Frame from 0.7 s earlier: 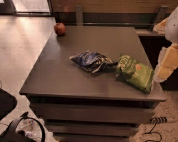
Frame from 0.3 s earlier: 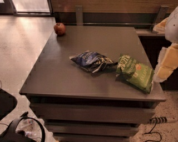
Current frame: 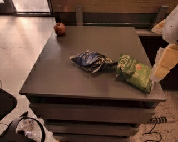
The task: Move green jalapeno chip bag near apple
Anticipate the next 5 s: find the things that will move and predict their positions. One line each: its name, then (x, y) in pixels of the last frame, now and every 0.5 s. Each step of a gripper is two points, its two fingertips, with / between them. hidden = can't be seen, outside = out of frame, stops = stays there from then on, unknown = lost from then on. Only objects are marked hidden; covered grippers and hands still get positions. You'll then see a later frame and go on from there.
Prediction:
green jalapeno chip bag: (135, 73) (135, 73) (134, 73) (133, 73) (132, 74) (130, 72) (129, 72) (131, 69) (137, 55) (139, 40) (131, 28)
robot gripper: (153, 79)/(152, 30) (145, 81)/(149, 39) (137, 81)/(143, 48) (128, 81)/(134, 56) (120, 81)/(126, 64) (120, 78)/(125, 67) (120, 77)/(124, 68) (122, 73)/(126, 65) (128, 60)/(132, 51) (130, 44)/(134, 36) (122, 32)/(126, 24)

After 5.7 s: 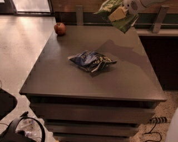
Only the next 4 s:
green jalapeno chip bag: (118, 14) (113, 15) (111, 15) (104, 20) (97, 25) (89, 26) (82, 27) (81, 27) (80, 27)
robot gripper: (109, 19)/(113, 12) (105, 18)/(108, 12) (103, 19)/(106, 12) (97, 23)/(100, 17) (91, 27)/(93, 21) (84, 28)/(86, 22) (76, 29)/(79, 23) (75, 29)/(78, 24) (75, 29)/(78, 24)

